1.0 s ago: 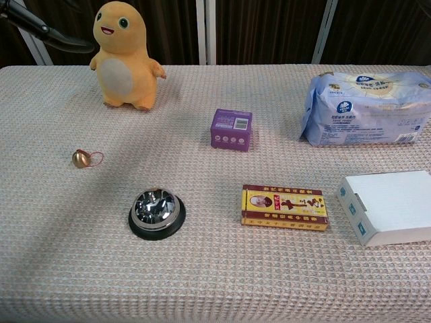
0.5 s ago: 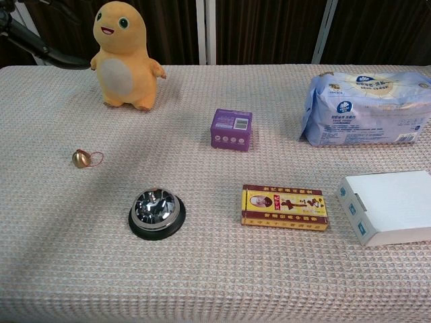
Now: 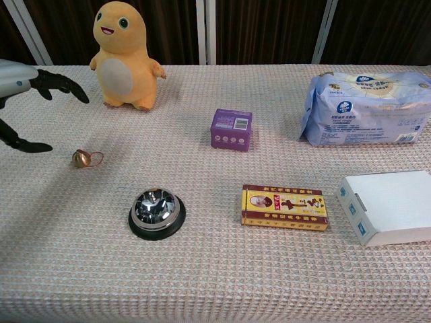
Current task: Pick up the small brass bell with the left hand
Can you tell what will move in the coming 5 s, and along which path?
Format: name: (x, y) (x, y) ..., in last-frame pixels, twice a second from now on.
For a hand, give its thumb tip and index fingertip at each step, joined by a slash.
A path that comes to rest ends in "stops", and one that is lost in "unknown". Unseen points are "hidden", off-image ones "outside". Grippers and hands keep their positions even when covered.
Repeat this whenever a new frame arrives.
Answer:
small brass bell: (82, 159) (82, 159) (82, 159) (82, 159) (82, 159) (82, 159) (82, 158) (74, 111) (49, 80) (53, 99) (55, 133)
left robot hand: (53, 148)/(88, 102) (58, 164)/(82, 136) (71, 162)/(86, 146) (73, 157)/(83, 149) (75, 157)/(79, 151) (77, 154)/(79, 151) (76, 152)/(78, 150) (67, 103)/(69, 100) (40, 71)/(44, 68) (46, 91)/(49, 88) (49, 126)/(52, 123)

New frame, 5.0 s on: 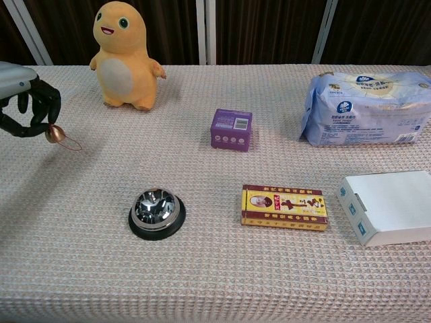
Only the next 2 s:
small brass bell: (55, 133) (57, 148) (57, 152) stops
left robot hand: (49, 126)/(52, 123) (51, 141)/(54, 138) (50, 149)/(63, 132) (47, 153)/(76, 115) outside

